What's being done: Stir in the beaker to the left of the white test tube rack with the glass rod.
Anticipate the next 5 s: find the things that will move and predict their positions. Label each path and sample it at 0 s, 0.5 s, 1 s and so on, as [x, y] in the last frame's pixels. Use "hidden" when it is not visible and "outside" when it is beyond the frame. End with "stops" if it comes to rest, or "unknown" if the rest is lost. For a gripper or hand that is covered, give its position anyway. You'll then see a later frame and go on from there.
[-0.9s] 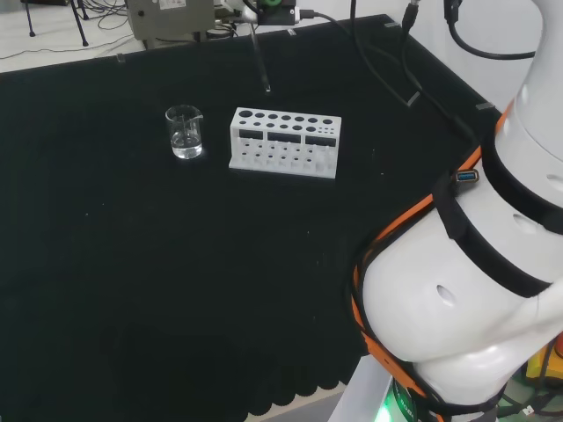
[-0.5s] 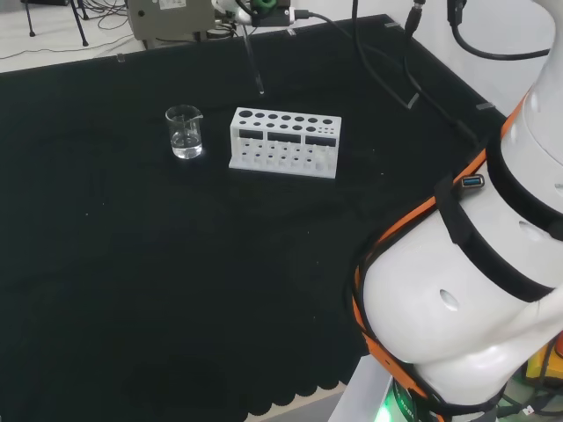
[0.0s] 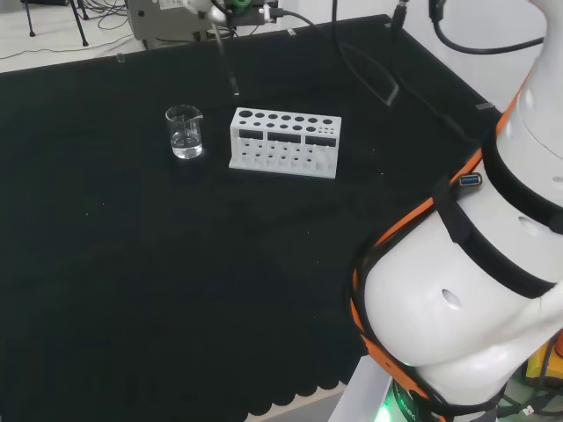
glass rod: [223, 55] [186, 55] [162, 62] [141, 63] [135, 62] [147, 57] [157, 60] [163, 68] [169, 78] [174, 88] [170, 97]
robot's hand: outside outside [127, 5] [93, 6] [96, 5] [109, 1] [120, 6] [127, 17] [133, 29] [141, 40] [147, 49]

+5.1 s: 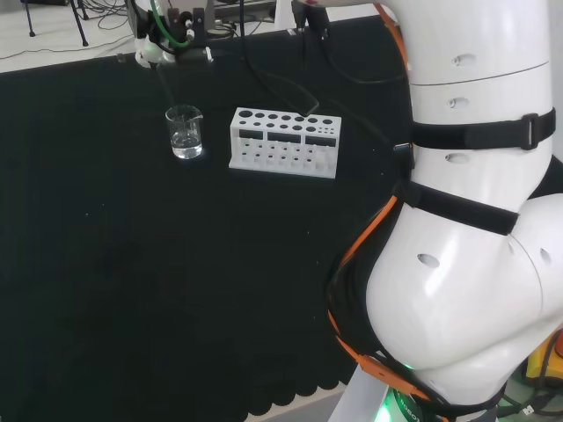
glass rod: [169, 98] [161, 96] [170, 95] [172, 96] [166, 100] [157, 102] [162, 102] [167, 103] [165, 103] [159, 99] [164, 92]
robot's hand: [144, 50] [137, 46] [146, 43] [155, 49] [146, 55] [128, 55] [142, 49] [152, 52] [140, 55] [132, 49] [136, 41]

